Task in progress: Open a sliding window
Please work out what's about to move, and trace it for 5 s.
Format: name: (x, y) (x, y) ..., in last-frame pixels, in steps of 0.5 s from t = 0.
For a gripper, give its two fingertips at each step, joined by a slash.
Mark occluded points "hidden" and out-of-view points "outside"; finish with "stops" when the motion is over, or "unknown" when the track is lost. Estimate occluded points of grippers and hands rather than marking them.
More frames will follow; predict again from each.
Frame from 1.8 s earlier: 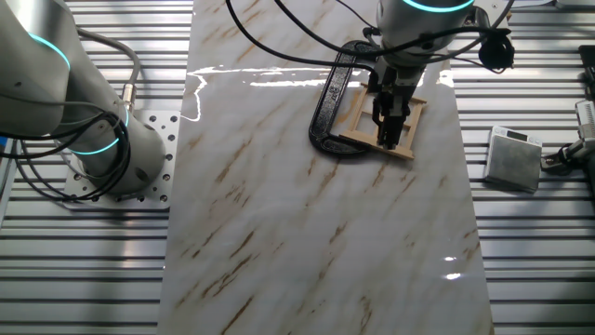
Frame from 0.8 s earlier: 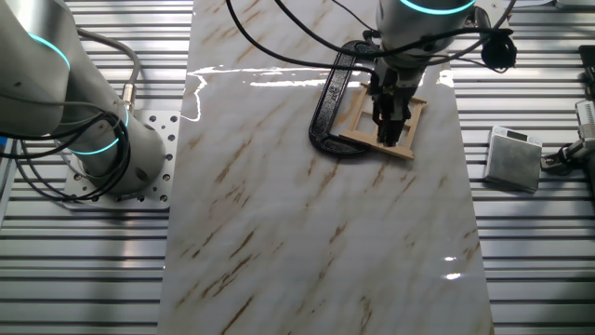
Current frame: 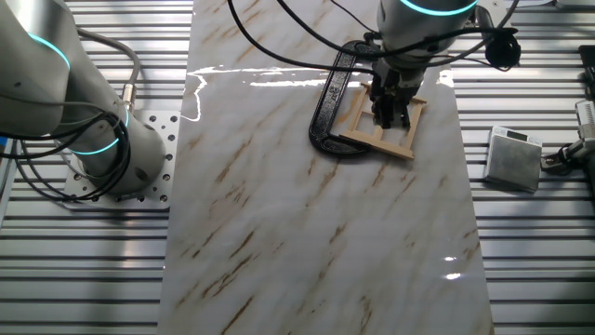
gripper: (378, 120)/(379, 123) (378, 121)/(378, 121) (378, 121)/(378, 121) (379, 122)/(379, 122) (378, 121)/(378, 121) (379, 121)/(379, 121) (378, 122)/(378, 122) (385, 112)/(385, 112) (388, 96)/(388, 96) (384, 85)/(384, 85) (381, 83)/(381, 83)

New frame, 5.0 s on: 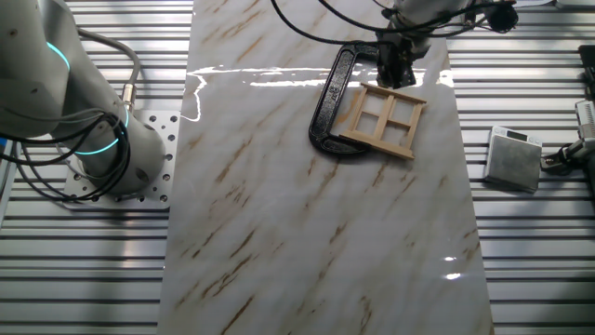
gripper: (381, 83)/(381, 83) (382, 83)/(382, 83) (381, 86)/(381, 86) (380, 100)/(380, 100) (376, 112)/(376, 112) stops

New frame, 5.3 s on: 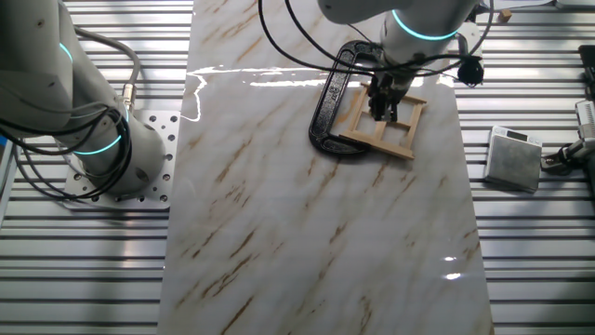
gripper: (374, 116)/(374, 116) (377, 112)/(377, 112) (377, 110)/(377, 110) (370, 112)/(370, 113) (371, 106)/(369, 119) (372, 103)/(370, 119) (372, 101)/(370, 118) stops

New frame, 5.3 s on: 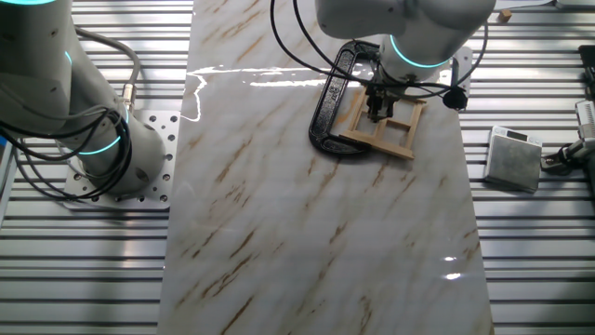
gripper: (374, 97)/(372, 114) (375, 95)/(373, 111) (376, 92)/(375, 109) (376, 93)/(375, 109) (376, 92)/(375, 109) (374, 95)/(373, 105) (375, 90)/(373, 108) (376, 87)/(373, 112) stops

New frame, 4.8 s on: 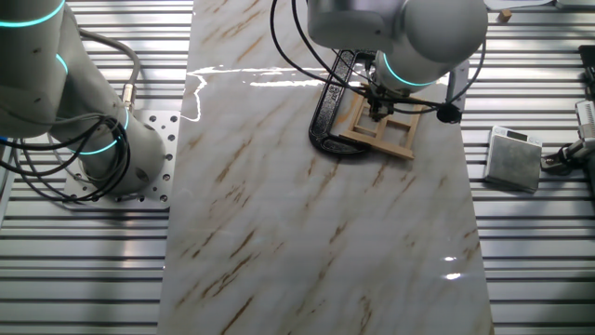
small wooden window sash: (368, 119) (369, 118) (369, 117) (369, 116) (369, 116) (369, 116) (369, 116) (369, 115) (370, 112) (371, 109) (372, 106)
gripper: (377, 84)/(374, 110) (376, 85)/(374, 111) (377, 84)/(374, 110) (376, 88)/(374, 107) (376, 86)/(373, 108) (376, 83)/(373, 109) (376, 82)/(374, 108) (377, 81)/(374, 107) (379, 77)/(376, 103) (381, 73)/(378, 99) (384, 68)/(381, 94)

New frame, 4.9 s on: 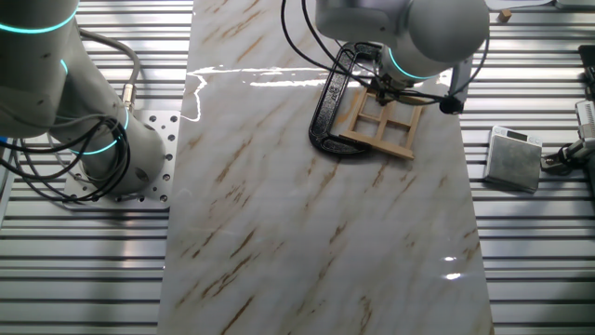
gripper: (384, 68)/(381, 94) (384, 67)/(381, 93) (383, 65)/(380, 91) (383, 70)/(380, 96) (374, 85)/(374, 112) (367, 96)/(366, 122) (367, 96)/(366, 123) (368, 99)/(367, 121) (368, 101)/(368, 119) (369, 100)/(368, 117) (370, 95)/(369, 119)

